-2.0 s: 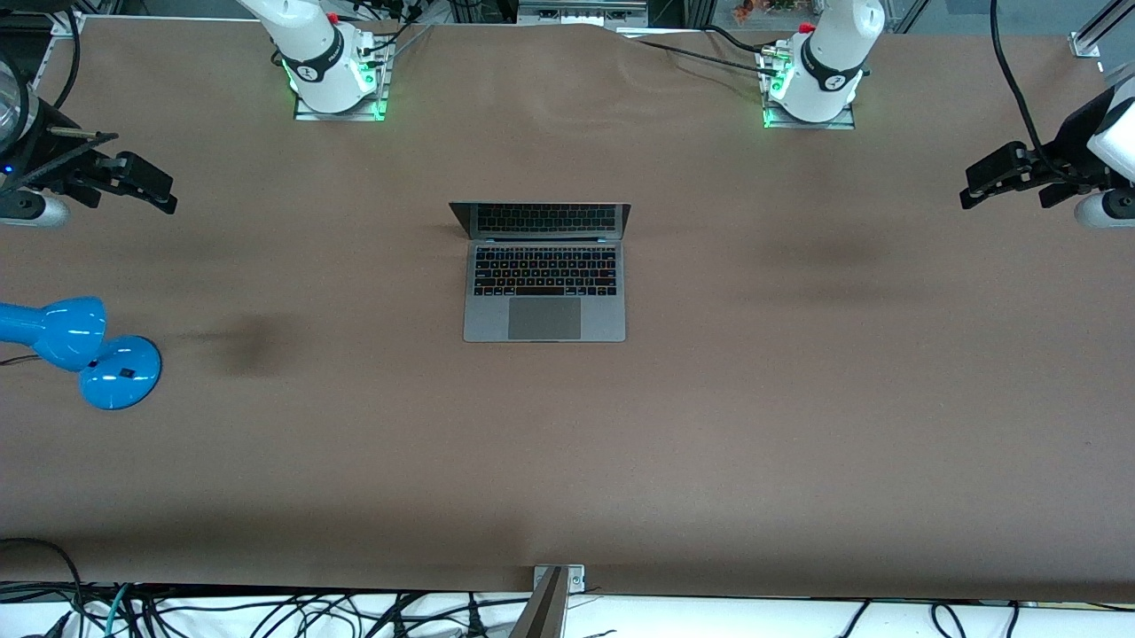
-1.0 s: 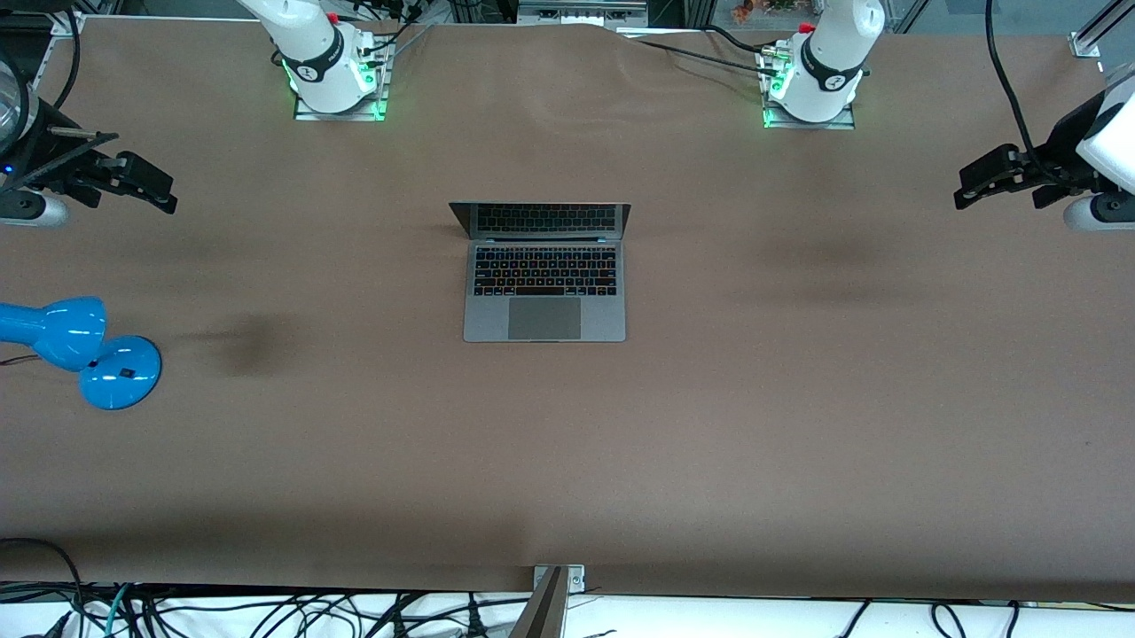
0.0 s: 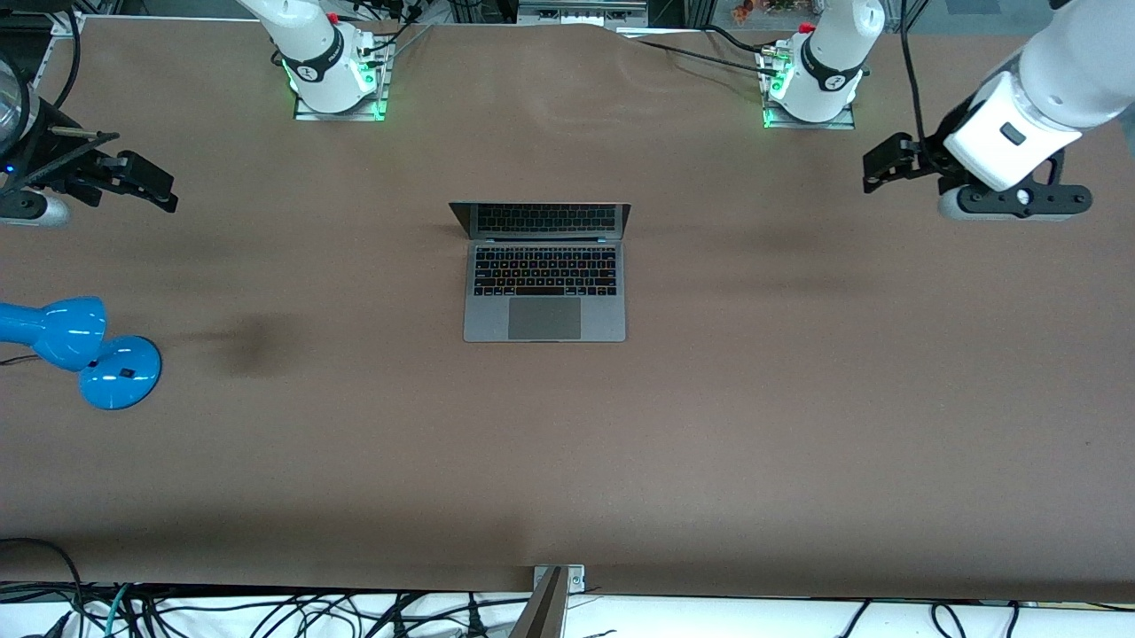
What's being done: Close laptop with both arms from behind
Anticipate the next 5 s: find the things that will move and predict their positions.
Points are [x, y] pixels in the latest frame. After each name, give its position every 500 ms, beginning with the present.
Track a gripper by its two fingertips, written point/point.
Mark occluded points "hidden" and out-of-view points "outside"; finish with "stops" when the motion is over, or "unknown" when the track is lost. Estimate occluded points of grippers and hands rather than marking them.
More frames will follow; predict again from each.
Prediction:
robot's left gripper: [868, 185]/[938, 186] [782, 165]/[851, 164] [720, 155]/[786, 155] [657, 138]/[715, 137] [632, 136]/[689, 133] [632, 138]/[687, 134] [628, 139]/[664, 135] [621, 155]/[622, 155] [612, 169]/[613, 169] [609, 194]/[610, 194] [616, 218]/[616, 218]
robot's right gripper: [102, 200]/[171, 206] [102, 200]/[171, 206] [131, 191]/[199, 193] [238, 168]/[303, 158] [323, 160]/[382, 148] [426, 143]/[454, 138] [454, 152]/[454, 152] [462, 171]/[462, 171] [463, 191]/[463, 191] [470, 209]/[471, 209] [469, 232]/[469, 232]

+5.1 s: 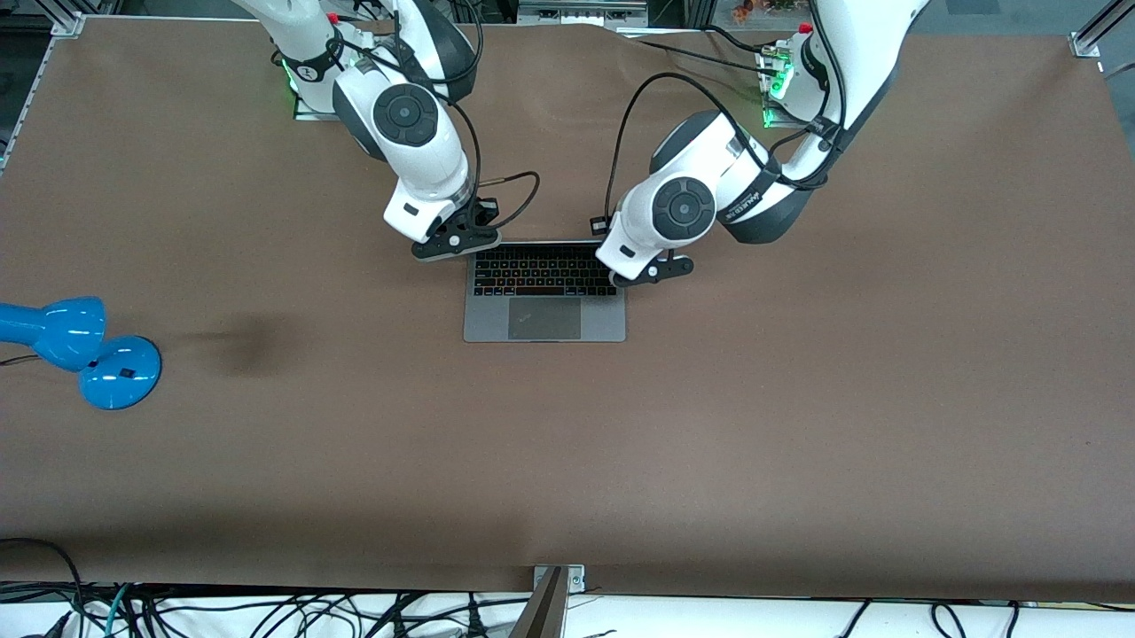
robot's left gripper: [617, 222]/[617, 222] [619, 249]/[620, 249] [621, 269]/[622, 269] [618, 289]/[619, 289] [616, 298]/[617, 298] [613, 304]/[614, 303] [599, 310]/[629, 302] [593, 321]/[637, 309] [623, 311]/[674, 301] [697, 300]/[757, 294] [775, 282]/[841, 274]
robot's right gripper: [468, 236]/[469, 236] [464, 261]/[464, 261] [463, 289]/[464, 289] [467, 307]/[467, 307] [476, 318]/[477, 318] [475, 327]/[476, 327] [474, 336]/[478, 335] [443, 342]/[482, 335] [380, 337]/[433, 334] [319, 345]/[374, 341] [207, 338]/[269, 329]

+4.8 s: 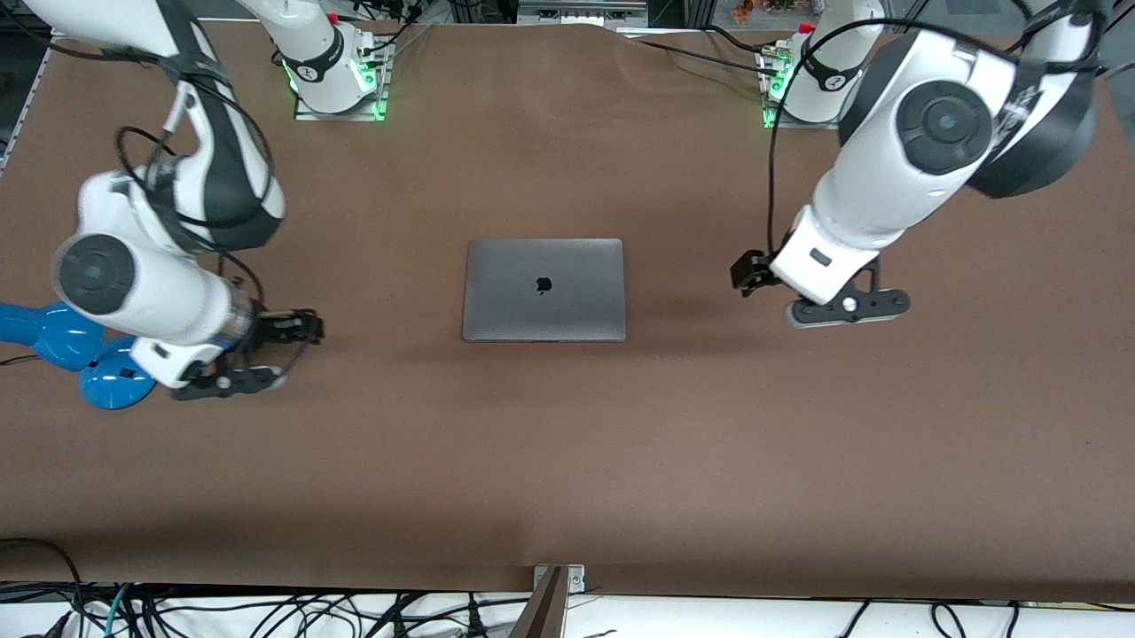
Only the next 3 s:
robot's left gripper: [742, 291]/[806, 285] [825, 258]/[896, 253] [896, 212]/[970, 210] [908, 188]/[980, 191] [954, 185]/[1026, 189] [958, 216]/[1029, 220] [955, 213]/[1027, 217]
robot's right gripper: [259, 348]/[316, 340] [160, 293]/[228, 285] [93, 209]/[168, 206] [86, 203]/[161, 201] [95, 206]/[169, 206] [100, 207]/[172, 209] [106, 208]/[178, 209]

